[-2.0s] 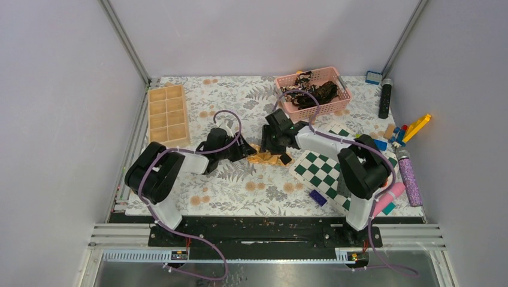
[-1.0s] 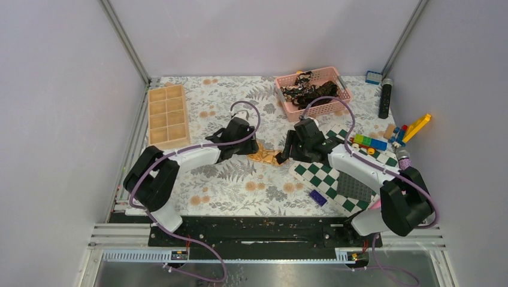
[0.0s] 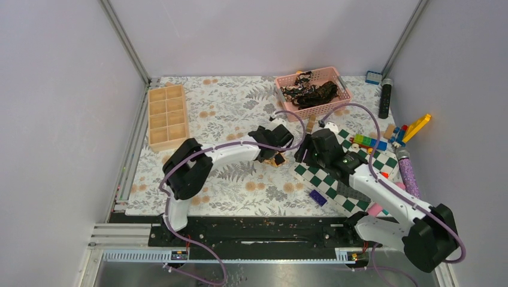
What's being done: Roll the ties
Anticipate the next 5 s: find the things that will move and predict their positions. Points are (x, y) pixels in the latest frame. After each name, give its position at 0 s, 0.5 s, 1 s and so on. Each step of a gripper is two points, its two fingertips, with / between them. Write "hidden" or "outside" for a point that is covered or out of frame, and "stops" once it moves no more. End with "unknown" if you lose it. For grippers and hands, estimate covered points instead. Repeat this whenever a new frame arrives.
robot's left gripper: (254, 146)/(263, 150) (256, 148)/(263, 152) (262, 150)/(268, 155) (262, 151)/(270, 158) (266, 153)/(275, 160) (270, 154)/(281, 160) (254, 134)/(270, 137) (230, 145)/(245, 143) (221, 142)/(233, 138) (184, 124)/(195, 118) (179, 132)/(189, 128)
robot's right gripper: (296, 155)/(309, 158) (311, 151)/(326, 157) (322, 156)/(337, 162) (323, 157)/(339, 163) (323, 157)/(339, 163) (321, 154)/(337, 160) (318, 147)/(334, 153) (281, 152)/(295, 152) (264, 142)/(280, 136) (265, 142)/(282, 137) (277, 151)/(294, 146)

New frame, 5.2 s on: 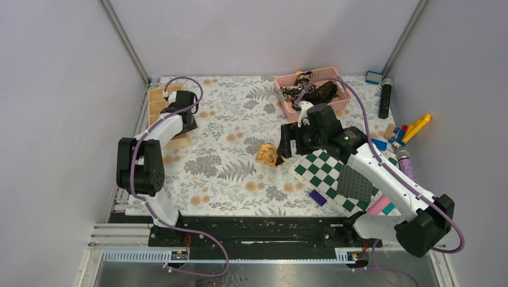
wooden compartment tray: (168, 117) (184, 117) (203, 118) (225, 133) (224, 138) (223, 142) stops
robot's left gripper: (178, 132)/(187, 128) (191, 131)/(194, 130) (226, 136)/(226, 136) (239, 158)/(240, 158) (229, 163)/(242, 164) (247, 147)/(260, 147) (254, 149)/(266, 150) (255, 151)/(269, 151) (257, 158)/(272, 159) stops
robot's right gripper: (277, 152)/(295, 147) (279, 154)/(297, 149) (281, 156)/(299, 151) (283, 161)/(302, 157) (279, 156)/(299, 156) (271, 150)/(283, 153) (272, 149)/(278, 151) (275, 155)/(278, 156) stops

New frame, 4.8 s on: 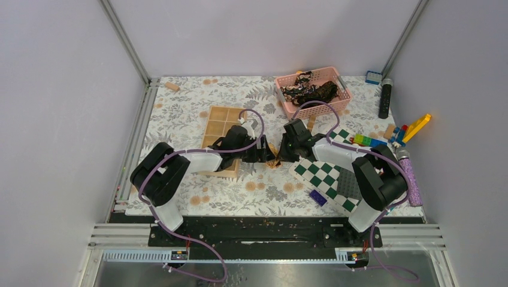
orange patterned tie: (271, 155) (271, 155) (271, 155) (272, 153) (271, 154) (268, 155) (266, 155) (265, 155) (264, 155) (265, 154) (261, 149)
robot's left gripper: (261, 157)/(275, 157) (261, 157)/(275, 157) (264, 156)/(273, 156) (265, 153)/(273, 153) (262, 156)/(270, 156) (257, 157)/(269, 155) (256, 155)/(271, 153) (252, 152)/(267, 150) (258, 154)/(269, 153) (260, 154)/(267, 154) (257, 149)/(264, 149)
robot's right gripper: (277, 158)/(280, 159) (277, 158)/(280, 159) (277, 158)/(280, 159) (279, 148)/(283, 149) (281, 151)/(285, 152) (272, 156)/(275, 157) (270, 157)/(273, 158) (270, 157)/(273, 158) (270, 157)/(273, 158) (270, 157)/(274, 158) (277, 139)/(288, 142)

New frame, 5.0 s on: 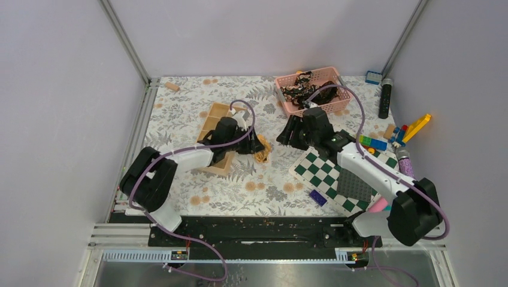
orange patterned tie: (261, 149) (238, 115) (224, 101) (223, 106) (222, 107) (218, 107) (217, 108) (217, 110) stops
robot's left gripper: (257, 147)/(264, 147) (225, 110)/(233, 109) (221, 104)/(227, 103) (218, 106)/(225, 105) (218, 105)/(224, 104) (213, 107)/(220, 106) (213, 107)/(220, 106) (214, 111)/(222, 110) (212, 113)/(226, 110) (207, 112)/(226, 108) (199, 110)/(219, 105)
robot's right gripper: (278, 139)/(288, 142) (284, 153)/(295, 156) (286, 157)/(297, 159) stops

